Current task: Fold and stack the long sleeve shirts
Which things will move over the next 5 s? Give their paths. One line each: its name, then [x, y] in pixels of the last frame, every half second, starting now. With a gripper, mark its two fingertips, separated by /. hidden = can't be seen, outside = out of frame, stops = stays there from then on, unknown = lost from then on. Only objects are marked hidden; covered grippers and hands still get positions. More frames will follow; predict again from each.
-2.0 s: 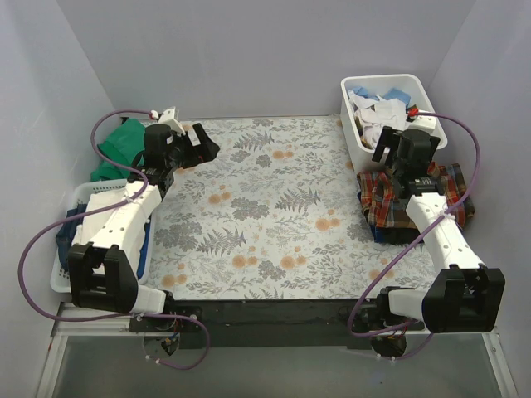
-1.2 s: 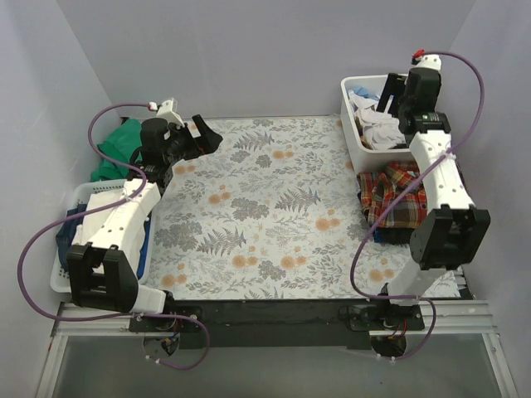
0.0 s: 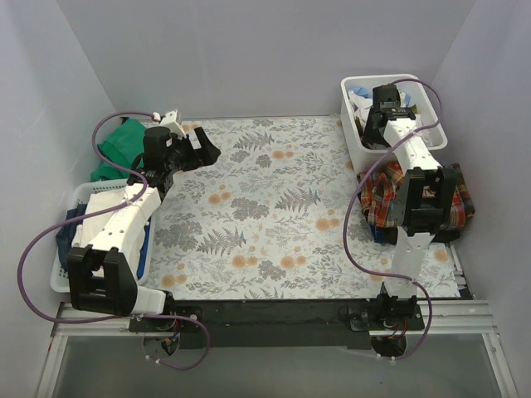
white long sleeve shirt: [385, 121] [387, 120] [370, 94] [337, 120] [280, 156] [245, 191] [271, 206] [271, 206] [272, 206] [274, 205] [277, 204]
robot's left gripper: [195, 157]/[220, 151] [196, 157]/[220, 151] [196, 158]/[221, 152] [177, 159]/[203, 147] [149, 169]/[175, 149] [122, 163]/[145, 137] [145, 174]/[169, 153] [155, 178]/[178, 159] [156, 178]/[180, 159] [157, 176]/[182, 158] [168, 171]/[193, 156]
robot's right gripper: [373, 142]/[389, 145] [382, 140]/[382, 140] [384, 88]/[384, 88] [308, 104]/[308, 104] [240, 154]/[240, 154] [250, 149]/[250, 149] [295, 187]/[321, 181] [278, 202]/[300, 195] [276, 197]/[293, 193] [278, 193]/[289, 191] [281, 167]/[281, 167]

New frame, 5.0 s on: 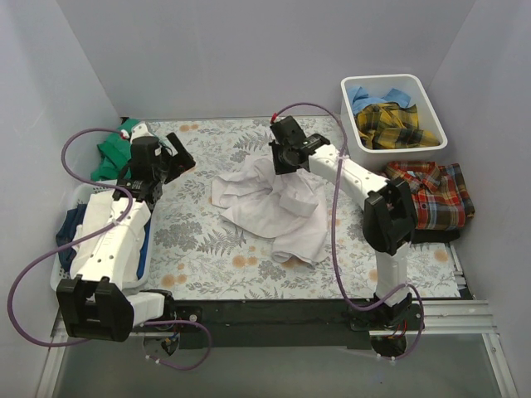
white long sleeve shirt: [276, 205] [292, 186] [290, 192] [290, 189] [285, 158] [279, 126] [256, 121] [251, 147] [243, 160] [231, 176] [236, 201]
robot's left gripper: [166, 172]/[192, 156] [202, 173]/[224, 166] [235, 170]/[254, 173] [256, 171]/[257, 171] [216, 96]/[218, 96] [162, 46]/[165, 46] outside [131, 31]/[133, 30] [131, 16]/[132, 15] [39, 52]/[43, 53] [161, 213]/[183, 209]
robot's right gripper: [279, 170]/[279, 170] [312, 112]/[312, 112] [305, 132]/[305, 132] [313, 124]/[313, 124] [339, 105]/[339, 105] [362, 60]/[362, 60] [350, 54]/[350, 54] [311, 72]/[311, 72] [291, 40]/[291, 40] [304, 40]/[304, 40] [331, 203]/[331, 203]

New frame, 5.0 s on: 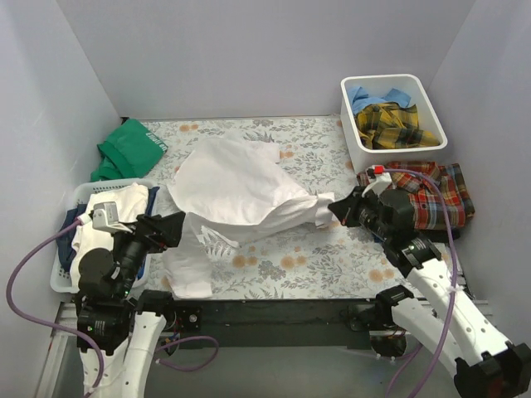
white long sleeve shirt: [236, 201] [255, 216] [256, 216] [256, 216] [261, 220] [264, 224] [264, 224] [264, 224] [262, 223] [257, 223] [254, 228]
robot's left gripper: [160, 213]/[183, 209] [150, 201]/[176, 188] [189, 185]/[214, 173] [209, 186]/[232, 176] [207, 222]/[228, 210] [198, 240]/[215, 229] [202, 169]/[224, 157] [229, 155]/[250, 147] [236, 160]/[252, 159] [221, 165]/[222, 165] [210, 187]/[212, 187]
robot's right gripper: [331, 203]/[331, 203] [357, 209]/[360, 211] [353, 194]/[375, 199] [316, 188]/[335, 188] [315, 241]/[331, 239] [326, 273]/[342, 272] [321, 211]/[340, 210] [315, 209]/[334, 208] [316, 207]/[335, 206] [327, 200]/[346, 200] [310, 182]/[322, 181]

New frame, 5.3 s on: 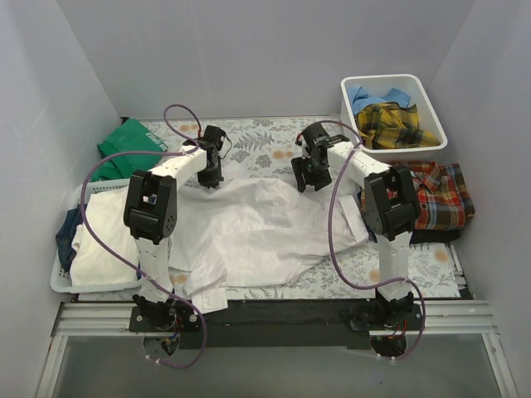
white long sleeve shirt: [252, 231] [252, 231] [247, 212] [242, 198] [240, 200] [240, 200] [240, 200] [240, 200] [242, 203] [252, 210] [256, 212]
robot's left gripper: [211, 188]/[213, 187] [211, 189]/[213, 189] [203, 167]/[204, 166] [186, 131]/[190, 129] [176, 153]/[198, 143] [204, 205]/[227, 198] [201, 227]/[224, 219] [196, 233]/[220, 224] [192, 231]/[214, 220] [198, 230]/[221, 221] [208, 242]/[231, 234]
robot's right gripper: [300, 193]/[315, 190] [309, 192]/[309, 192] [320, 165]/[320, 165] [311, 131]/[315, 131] [313, 148]/[339, 150] [292, 208]/[314, 203] [307, 224]/[321, 221] [293, 200]/[308, 196] [296, 229]/[310, 224] [313, 243]/[328, 238] [307, 223]/[323, 219]

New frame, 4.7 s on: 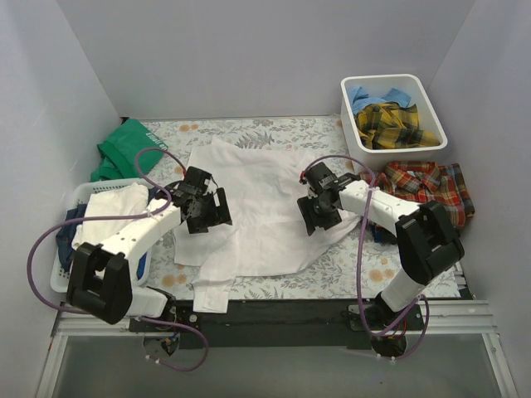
robot's left gripper: [207, 230]/[230, 223] [211, 244]/[235, 237] [226, 245]/[239, 243] [241, 244]/[243, 244] [247, 269]/[249, 270] [215, 261]/[243, 261] [185, 260]/[205, 247] [188, 268]/[204, 257] [199, 262]/[203, 259] [195, 265]/[204, 260] [203, 260]/[204, 259]
robot's right gripper: [309, 233]/[324, 228] [307, 223]/[323, 219] [308, 223]/[324, 218] [313, 218]/[329, 214] [321, 216]/[338, 214] [322, 215]/[339, 214] [324, 218]/[341, 217] [325, 220]/[342, 219] [327, 222]/[344, 221] stops

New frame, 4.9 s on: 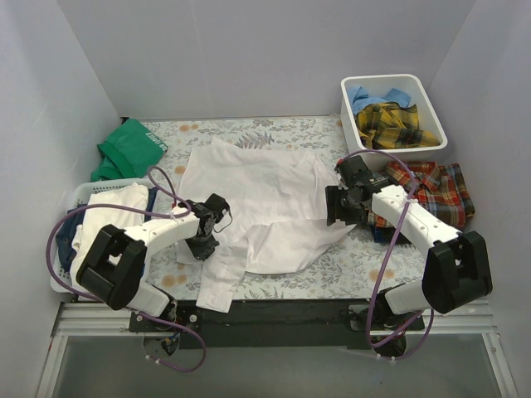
robot's left gripper: [203, 260]/[204, 259] [199, 258]/[200, 257] [196, 256]/[197, 255] [197, 247]/[198, 246] [195, 230]/[197, 229] [197, 240]/[199, 240] [198, 247]/[200, 247] [200, 245]/[202, 245] [201, 244]/[202, 243] [201, 244]/[202, 243] [208, 239]/[210, 238]
robot's right gripper: [328, 223]/[346, 223] [327, 232]/[345, 232] [322, 240]/[339, 240] [332, 236]/[332, 236] [345, 221]/[345, 221] [319, 206]/[333, 204] [258, 220]/[269, 215] [242, 232]/[252, 230] [235, 234]/[247, 232] [237, 230]/[237, 230] [273, 205]/[273, 205]

